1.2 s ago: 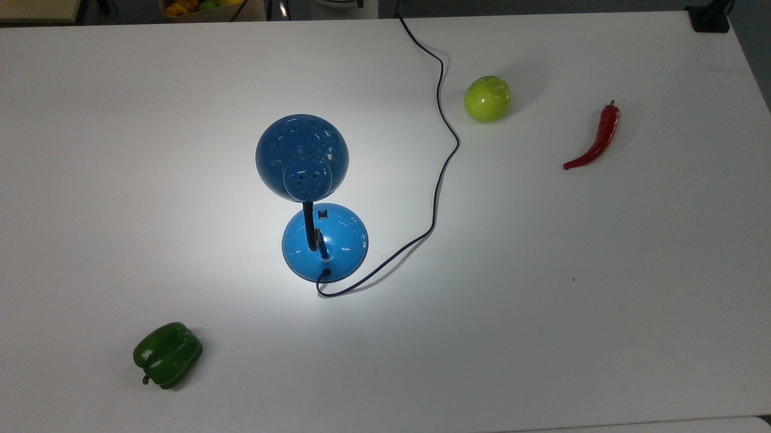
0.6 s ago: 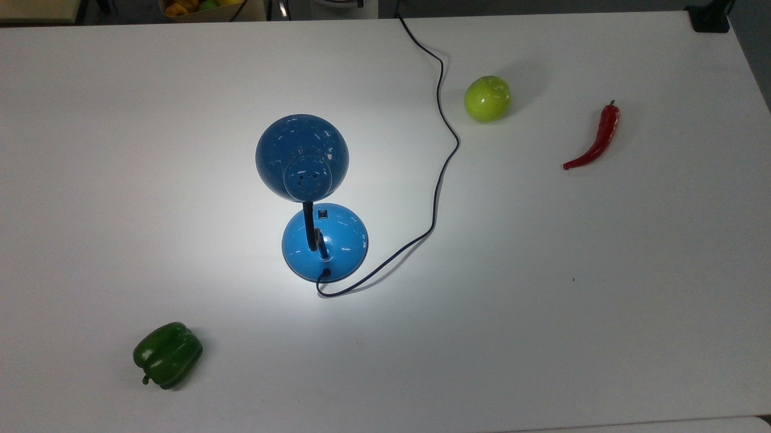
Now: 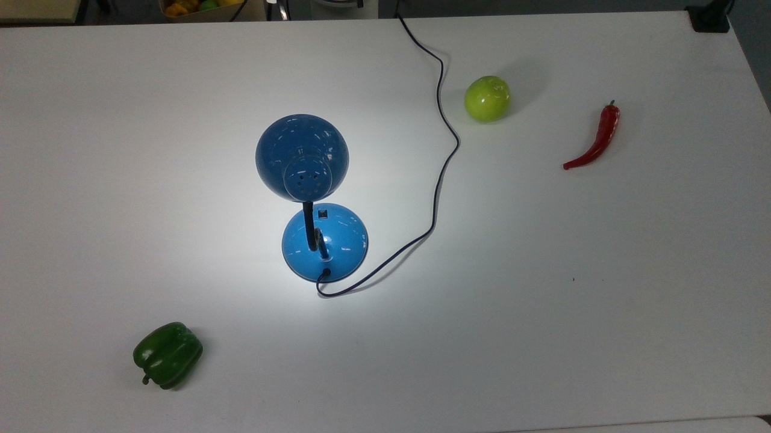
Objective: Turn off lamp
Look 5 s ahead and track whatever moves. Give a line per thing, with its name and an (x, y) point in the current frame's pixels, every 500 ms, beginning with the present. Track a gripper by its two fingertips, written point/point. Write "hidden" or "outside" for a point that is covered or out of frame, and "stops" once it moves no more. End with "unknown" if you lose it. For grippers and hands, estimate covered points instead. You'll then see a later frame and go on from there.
black two-finger robot gripper: (269, 18)/(287, 17) (295, 23)/(315, 20) (318, 27)/(331, 24) (327, 32)/(333, 31) (334, 40)/(340, 39) (331, 70)/(337, 69) (328, 119)/(334, 118) (328, 161)/(334, 160) (328, 188)/(334, 187) (326, 206)/(332, 205) (325, 215)/(331, 214)

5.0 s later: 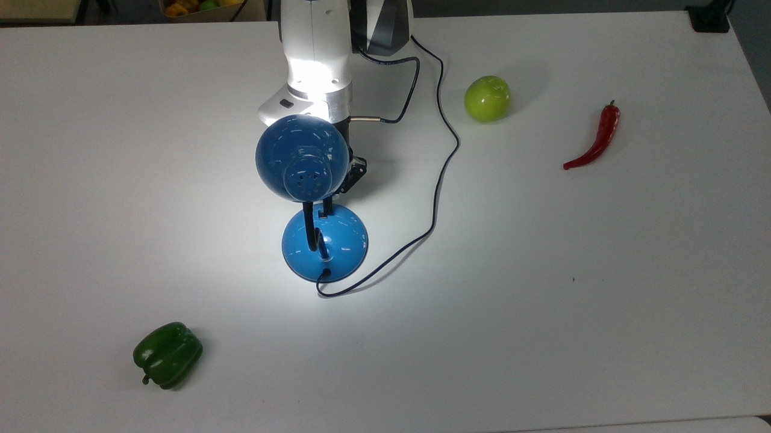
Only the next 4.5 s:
black two-finger robot gripper: (325, 215)/(331, 214) (319, 216)/(325, 216) (318, 216)/(324, 216) (318, 217)/(324, 217) (317, 205)/(322, 205) (304, 165)/(323, 165) (286, 114)/(340, 115) (266, 47)/(334, 52) (267, 14)/(341, 18) (285, 13)/(360, 13)

